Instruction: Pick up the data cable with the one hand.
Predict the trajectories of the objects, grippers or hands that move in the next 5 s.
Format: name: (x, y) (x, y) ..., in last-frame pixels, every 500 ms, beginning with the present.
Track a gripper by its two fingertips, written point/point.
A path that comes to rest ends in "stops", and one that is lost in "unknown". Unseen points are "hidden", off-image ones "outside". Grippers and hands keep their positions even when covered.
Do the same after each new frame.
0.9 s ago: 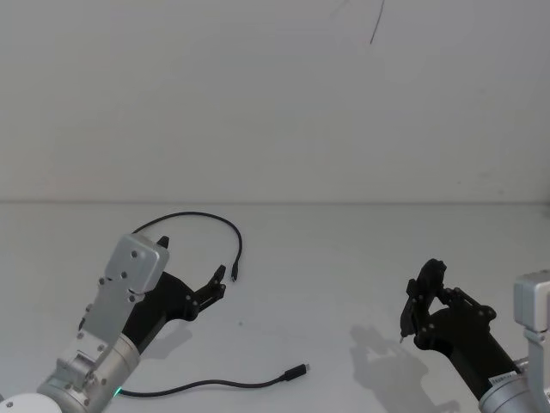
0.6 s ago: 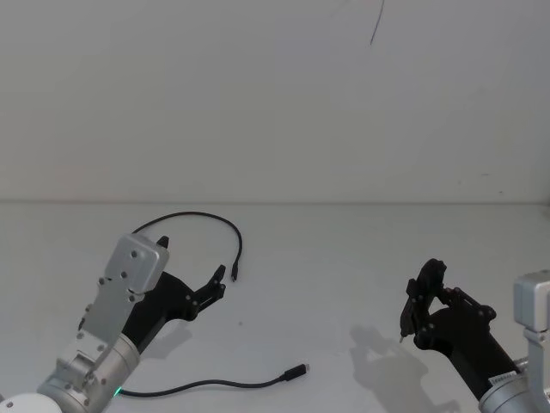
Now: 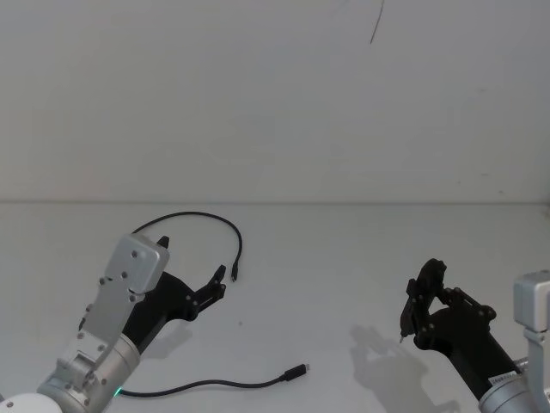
black data cable: (186, 308) (186, 308) (186, 308) (186, 308) (186, 308) (186, 308) (186, 308) (186, 308) (186, 308) (184, 304) (196, 299)
black electric screwdriver: (422, 297) (422, 297) (422, 297) (422, 297) (422, 297) (422, 297) (422, 297) (422, 297) (422, 297) (422, 297) (425, 282)
robot's left gripper: (170, 237)/(224, 267) (172, 241)/(224, 272) (178, 263)/(221, 302) (184, 290)/(215, 337) (197, 313)/(215, 366) (207, 324)/(220, 379) (212, 335)/(224, 388) (214, 343)/(226, 396) (218, 356)/(225, 387) (218, 367)/(220, 375) (221, 366)/(222, 370)

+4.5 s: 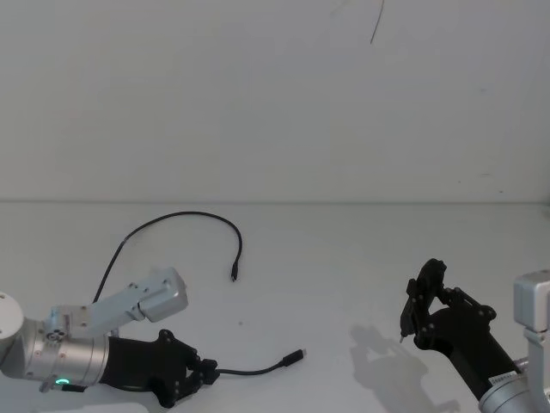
black data cable: (184, 304) (196, 299) (208, 294) (217, 290) (224, 287) stops
black electric screwdriver: (422, 297) (425, 282) (429, 267) (431, 255) (434, 248) (430, 248) (426, 246) (424, 245) (418, 247) stops
robot's left gripper: (218, 367)/(220, 375) (221, 366)/(222, 370) (252, 339)/(253, 342) (278, 321)/(279, 324) (287, 316)/(288, 320) stops
robot's right gripper: (414, 286)/(430, 282) (415, 285)/(430, 281) (417, 261)/(432, 256) (427, 242)/(441, 236) (427, 236)/(441, 230) (423, 238)/(436, 233) (420, 236)/(433, 231) (418, 235)/(430, 230) (414, 236)/(426, 232) (414, 239)/(425, 235) (415, 241)/(426, 238)

